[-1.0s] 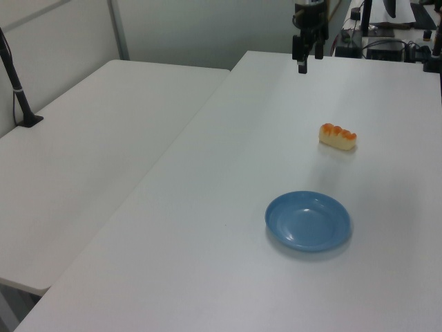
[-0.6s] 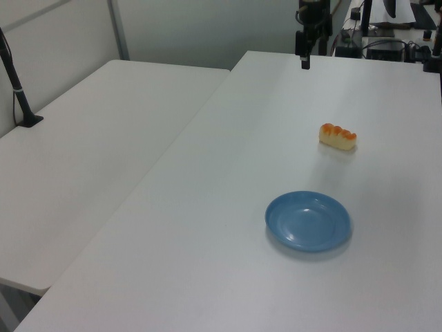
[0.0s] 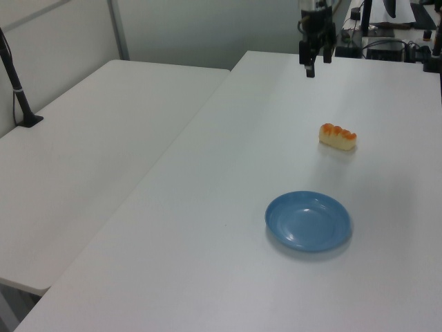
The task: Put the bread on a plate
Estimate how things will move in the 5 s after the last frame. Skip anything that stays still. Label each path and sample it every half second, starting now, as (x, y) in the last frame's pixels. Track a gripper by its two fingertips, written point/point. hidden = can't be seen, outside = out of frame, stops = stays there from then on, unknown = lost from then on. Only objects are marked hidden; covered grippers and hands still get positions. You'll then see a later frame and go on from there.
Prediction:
bread loaf with orange top: (338, 137) (338, 137) (339, 137) (340, 135) (347, 120) (332, 93) (313, 107) (302, 142) (302, 195) (310, 215) (311, 219)
gripper: (327, 64)/(311, 78) (332, 106)/(315, 120) (339, 132)/(322, 148) (339, 138)/(334, 144) (345, 129)/(343, 131) (328, 93)/(326, 95) (309, 112)/(306, 114) (299, 147)/(295, 150) (301, 201)/(296, 207) (309, 210)/(293, 231) (319, 158)/(300, 178)

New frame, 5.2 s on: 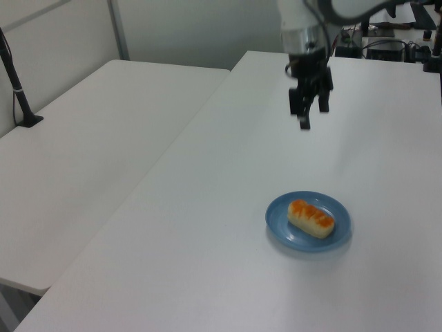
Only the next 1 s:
gripper: (324, 115)/(307, 131) (332, 64)/(321, 75) (336, 49)/(325, 59)

